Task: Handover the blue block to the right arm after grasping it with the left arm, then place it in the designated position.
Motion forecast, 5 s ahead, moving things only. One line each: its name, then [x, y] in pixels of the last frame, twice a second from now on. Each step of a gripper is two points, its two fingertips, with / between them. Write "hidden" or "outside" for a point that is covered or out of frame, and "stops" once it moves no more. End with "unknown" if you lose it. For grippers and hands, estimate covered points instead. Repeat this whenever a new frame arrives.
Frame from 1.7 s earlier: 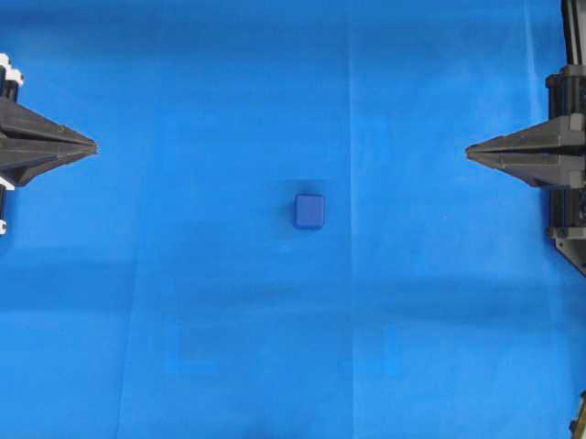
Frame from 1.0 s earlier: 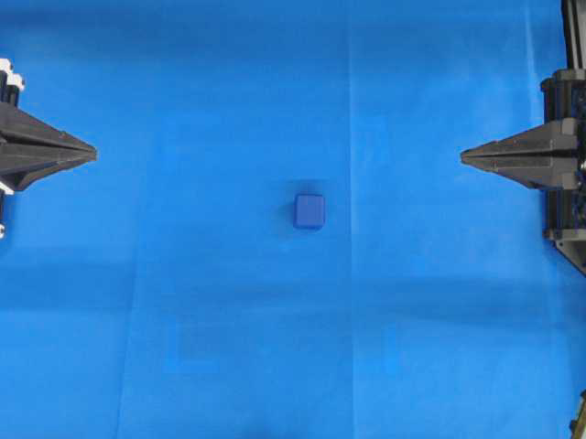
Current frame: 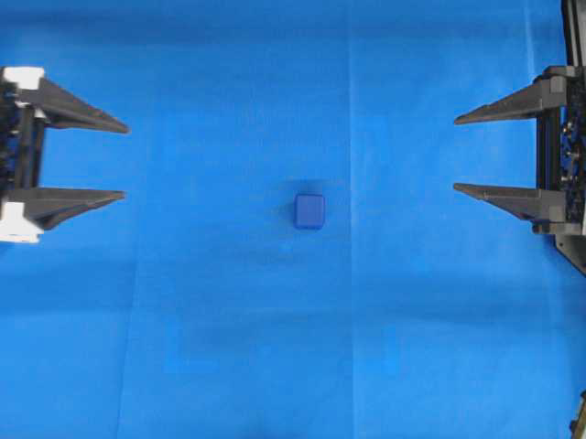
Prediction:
left gripper: [129, 130]/[125, 195] [237, 138]/[236, 202] [325, 143]/[325, 206] [333, 143]/[334, 203] [324, 153]/[325, 215] [315, 156]/[317, 218] [315, 156]/[317, 218] [315, 158]/[317, 219] [314, 164]/[316, 223] [315, 179]/[316, 232] [313, 186]/[315, 236]
right gripper: [454, 122]/[453, 187] [453, 120]/[452, 185] [452, 118]/[451, 183] [452, 118]/[451, 182] [449, 119]/[448, 183] [449, 119]/[448, 183] [448, 119]/[448, 183] [447, 120]/[446, 183] [445, 121]/[444, 184] [443, 122]/[442, 185] [441, 123]/[440, 185]

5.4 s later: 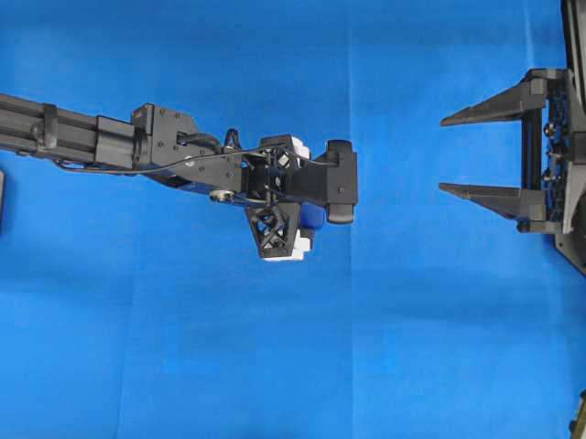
blue block: [309, 211] [309, 211] [309, 211] [302, 199] [299, 183] [300, 181] [301, 178] [301, 176] [301, 176] [296, 163] [288, 150]
left gripper: [311, 187]/[313, 235] [311, 190]/[312, 232] [309, 196]/[311, 228] [304, 182]/[306, 218] [302, 163]/[305, 203] [303, 160]/[306, 201] [304, 157]/[307, 199] [305, 154]/[308, 197] [305, 154]/[308, 197] [300, 138]/[308, 189] [295, 124]/[306, 181]

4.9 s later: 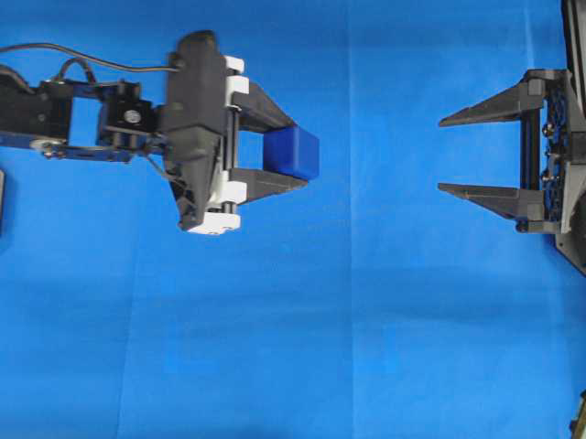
blue block: [291, 152] [277, 145] stops
left gripper: [297, 125]/[308, 183] [288, 121]/[298, 176] stops
right gripper: [439, 123]/[438, 186] [439, 123]/[438, 186] [439, 123]/[438, 186] [438, 122]/[437, 186] [439, 122]/[436, 184] [444, 130]/[435, 174] [446, 139]/[435, 168] [443, 139]/[432, 168] [435, 140]/[424, 169] [427, 141]/[416, 170] [393, 141]/[387, 171]

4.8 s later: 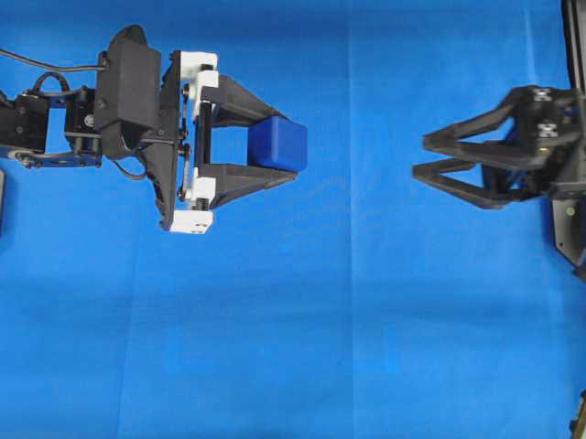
blue block: [277, 145] [276, 145] [275, 145] [275, 145] [274, 145] [274, 145] [274, 145] [275, 147] [318, 148] [361, 149] [380, 151]
left gripper: [288, 121]/[298, 176] [287, 121]/[296, 176] [286, 121]/[295, 176] [286, 121]/[295, 176] [285, 121]/[294, 176] [285, 121]/[294, 176] [292, 122]/[295, 191] [293, 122]/[295, 191] [286, 124]/[287, 191] [280, 126]/[279, 191] [277, 126]/[277, 191]
right gripper: [423, 142]/[412, 171] [354, 140]/[354, 171] [284, 139]/[296, 171] [255, 139]/[271, 170] [251, 139]/[269, 169] [249, 139]/[268, 168] [250, 138]/[269, 168] [251, 139]/[270, 169] [296, 140]/[312, 171] [341, 141]/[354, 173] [360, 130]/[370, 180]

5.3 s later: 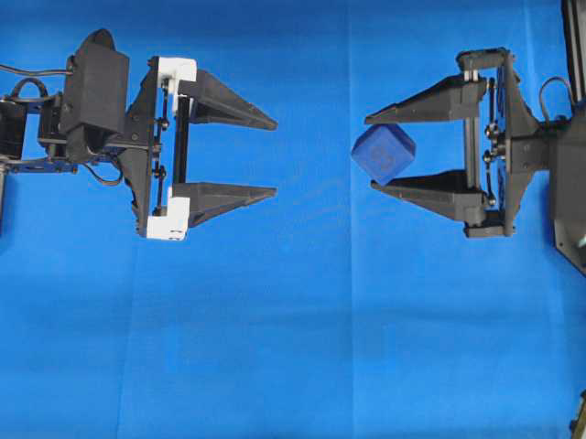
blue block: [384, 153] [385, 153] [386, 153] [391, 157] [396, 161] [401, 166] [401, 166] [401, 166] [373, 177] [337, 194] [316, 207]
right gripper: [364, 121]/[371, 185] [368, 123]/[372, 187] [368, 123]/[372, 188] [373, 128]/[376, 190] [378, 134]/[381, 193] [383, 139]/[385, 196] [384, 139]/[385, 196] [383, 139]/[385, 196] [356, 152]/[358, 206] [322, 170]/[324, 220] [302, 186]/[303, 231]

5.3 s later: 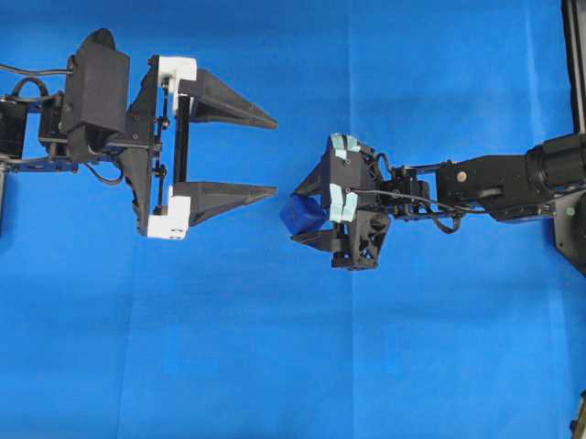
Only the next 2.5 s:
blue block: [303, 215] [301, 216] [323, 219] [329, 219] stops
right gripper: [290, 195]/[290, 238] [289, 196]/[288, 238] [289, 194]/[287, 242] [294, 188]/[293, 240] [328, 164]/[329, 222] [369, 135]/[372, 201]

